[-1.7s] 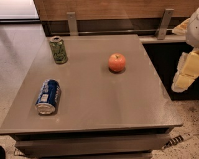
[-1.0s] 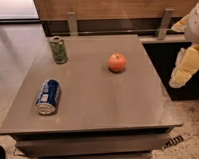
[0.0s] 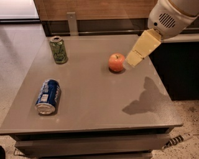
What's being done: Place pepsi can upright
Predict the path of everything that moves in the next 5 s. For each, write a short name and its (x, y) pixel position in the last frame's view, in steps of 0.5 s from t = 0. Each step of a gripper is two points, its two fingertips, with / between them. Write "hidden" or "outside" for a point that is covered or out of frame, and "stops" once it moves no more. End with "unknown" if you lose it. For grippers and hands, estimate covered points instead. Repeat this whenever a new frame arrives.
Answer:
robot gripper with yellow fingers: (126, 67)/(151, 41) (114, 60)/(150, 38) (105, 57)/(148, 41) (96, 56)/(145, 46) (81, 55)/(135, 53) (63, 56)/(121, 60) (54, 60)/(111, 67) (47, 65)/(102, 72) (37, 71)/(93, 72) (37, 71)/(93, 73) (38, 75)/(93, 77)

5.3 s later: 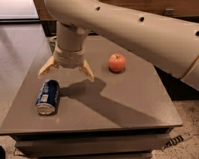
blue pepsi can: (48, 97) (48, 97) (48, 97) (48, 97) (47, 97) (47, 97) (46, 97) (45, 97) (47, 93) (49, 87) (51, 81)
robot gripper with yellow fingers: (39, 77)/(93, 81) (34, 79)/(91, 82) (25, 82)/(86, 81) (18, 86)/(79, 86) (20, 90)/(72, 89) (27, 92)/(65, 93) (33, 95)/(58, 96) (34, 95)/(58, 97) (36, 91)/(59, 92) (38, 85)/(61, 85) (39, 78)/(63, 79)

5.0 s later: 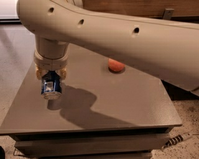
blue pepsi can: (51, 81) (49, 72) (46, 62) (43, 56) (39, 55) (41, 55) (44, 55) (50, 61) (52, 67) (50, 73) (47, 78)
robot gripper with yellow fingers: (39, 78)/(63, 79) (35, 67)/(58, 65) (30, 55)/(53, 51) (26, 48)/(48, 42) (22, 52)/(44, 43) (24, 54)/(43, 44) (29, 56)/(47, 45) (37, 62)/(51, 50) (40, 67)/(52, 56) (38, 74)/(50, 61) (35, 79)/(47, 66)

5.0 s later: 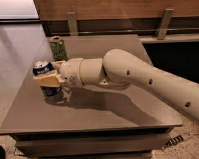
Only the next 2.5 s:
blue pepsi can: (47, 78) (44, 82) (39, 85) (35, 87) (36, 90) (36, 90)
robot gripper with yellow fingers: (35, 79)/(47, 66) (31, 83)/(44, 69) (25, 88)/(38, 73) (21, 91)/(35, 75) (22, 93)/(37, 78) (22, 93)/(37, 78)

